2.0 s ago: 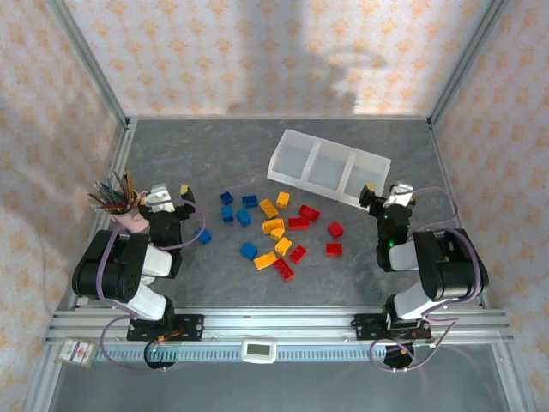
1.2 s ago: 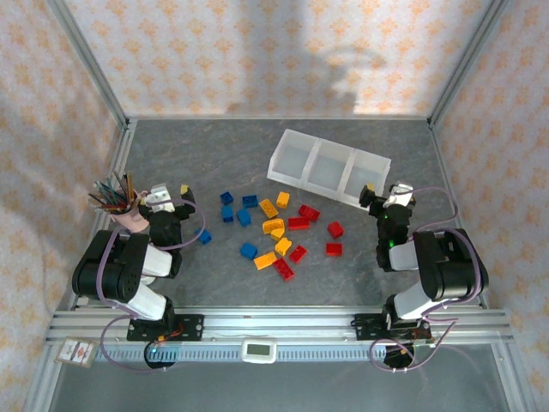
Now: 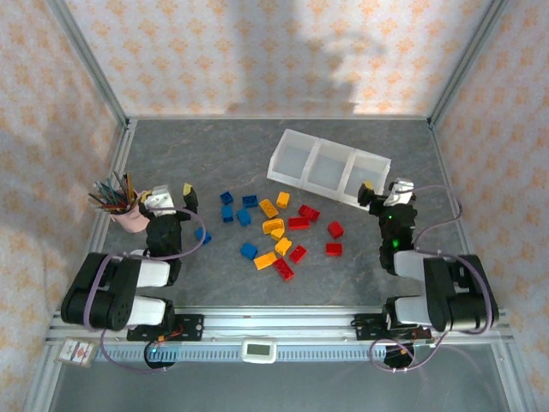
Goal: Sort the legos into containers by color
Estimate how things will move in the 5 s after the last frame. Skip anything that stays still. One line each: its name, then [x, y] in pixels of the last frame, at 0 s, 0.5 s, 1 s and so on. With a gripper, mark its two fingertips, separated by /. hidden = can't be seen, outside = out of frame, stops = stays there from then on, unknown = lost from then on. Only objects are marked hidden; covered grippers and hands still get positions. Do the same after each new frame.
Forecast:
small red lego brick: [335, 229] [335, 229] [335, 229] [335, 229] [335, 229] hidden hidden hidden hidden [291, 166] [291, 166]
robot's left gripper: [153, 191]/[184, 185] [154, 174]/[185, 167] [178, 185]/[202, 175] [228, 204]/[251, 199] [247, 212]/[272, 206] [247, 211]/[272, 205] [247, 208]/[272, 203] [237, 186]/[263, 179] [226, 182]/[253, 173] [229, 180]/[255, 171] [239, 194]/[264, 187]
robot's right gripper: [369, 183]/[399, 188] [385, 165]/[409, 180] [357, 170]/[382, 185] [323, 204]/[351, 210] [324, 225]/[345, 227] [325, 230]/[337, 231] [328, 220]/[337, 220] [306, 177]/[315, 177] [287, 153]/[296, 154] [286, 151]/[302, 151] [310, 182]/[330, 184]

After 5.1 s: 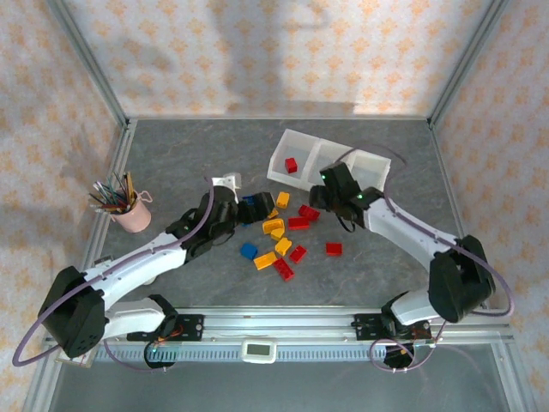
red lego brick: [334, 249] [334, 249] hidden hidden hidden hidden hidden [295, 155] stops
robot's left gripper: [244, 203]/[269, 197] [252, 221]/[276, 214] [251, 222]/[275, 214] [251, 221]/[275, 214] [244, 205]/[269, 198] [225, 185]/[251, 175] [223, 184]/[249, 173] [226, 187]/[250, 177] [240, 214]/[263, 206] stops
robot's right gripper: [316, 195]/[337, 198] [329, 236]/[353, 242] [324, 246]/[343, 250] [326, 244]/[339, 246] [304, 195]/[317, 195] [293, 151]/[305, 152] [287, 145]/[306, 145] [303, 166]/[327, 168] [304, 205]/[329, 210] [299, 205]/[325, 213] [304, 209]/[326, 214]

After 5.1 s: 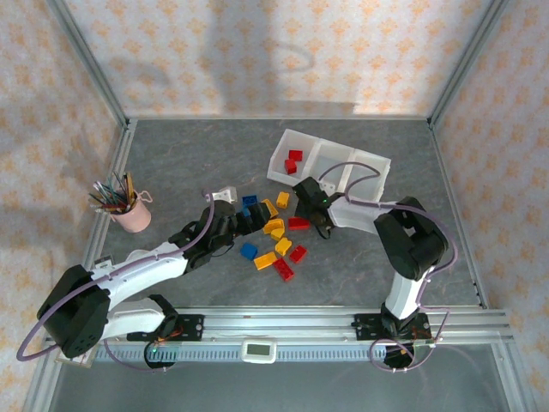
robot's left gripper: [243, 217]/[266, 208] [243, 215]/[266, 206] [240, 197]/[264, 189] [222, 186]/[245, 174] [225, 183]/[249, 172] [227, 193]/[250, 183] [232, 216]/[255, 206] [231, 217]/[253, 207] [231, 217]/[253, 207] [230, 214]/[253, 204] [220, 192]/[243, 180]
robot's right gripper: [305, 209]/[326, 215] [309, 210]/[325, 213] [300, 172]/[317, 175] [288, 148]/[305, 149] [285, 147]/[308, 147] [294, 180]/[320, 180] [294, 215]/[321, 215] [288, 225]/[313, 224] [290, 221]/[306, 220] [290, 202]/[307, 202] [286, 154]/[304, 155]

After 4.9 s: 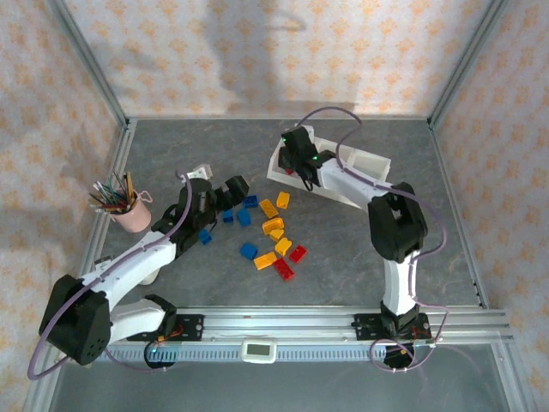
robot's left gripper: [220, 194]/[243, 181] [224, 188]/[246, 176] [225, 190]/[247, 179] [234, 214]/[256, 205] [238, 220]/[260, 211] [238, 220]/[260, 211] [238, 220]/[260, 211] [239, 213]/[262, 204] [228, 190]/[251, 179] [225, 185]/[248, 173] [224, 196]/[246, 186]
robot's right gripper: [286, 156]/[304, 157] [282, 144]/[305, 145] [289, 167]/[315, 168] [303, 220]/[329, 222] [294, 244]/[320, 248] [297, 250]/[318, 253] [300, 259]/[316, 260] [300, 244]/[310, 244] [288, 171]/[298, 172] [285, 152]/[302, 153] [287, 193]/[307, 191]

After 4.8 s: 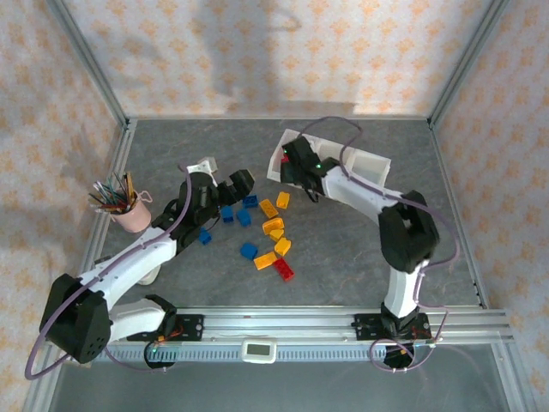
long red lego brick: [283, 270] [283, 270] hidden hidden hidden hidden hidden hidden hidden [297, 157] [297, 157]
robot's left gripper: [226, 186]/[248, 175] [224, 211]/[248, 202] [226, 228]/[250, 219] [224, 227]/[248, 217] [224, 225]/[248, 216] [223, 196]/[247, 185] [221, 187]/[245, 175] [224, 186]/[248, 175] [229, 205]/[253, 197] [226, 218]/[249, 208] [224, 218]/[248, 208]
robot's right gripper: [288, 172]/[306, 172] [285, 229]/[306, 224] [276, 270]/[298, 261] [279, 271]/[291, 265] [281, 255]/[289, 252] [281, 178]/[290, 178] [285, 147]/[299, 148] [281, 157]/[301, 157] [285, 213]/[307, 210] [276, 246]/[300, 244] [274, 243]/[297, 241]

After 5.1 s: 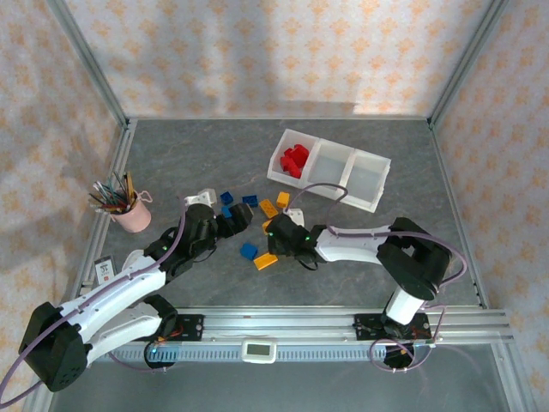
robot's left gripper: [224, 218]/[247, 208] [224, 219]/[247, 209] [231, 213]/[255, 204] [247, 199]/[271, 190] [248, 193]/[272, 185] [229, 205]/[253, 197] [213, 218]/[237, 207] [207, 219]/[231, 207] [207, 222]/[231, 210] [219, 216]/[243, 205] [240, 197]/[264, 187]
robot's right gripper: [275, 242]/[297, 240] [283, 243]/[298, 242] [304, 209]/[318, 211] [319, 161]/[337, 165] [310, 164]/[332, 167] [287, 210]/[311, 208] [263, 255]/[289, 247] [253, 263]/[276, 253] [259, 260]/[275, 253] [278, 229]/[295, 226] [322, 172]/[339, 176]

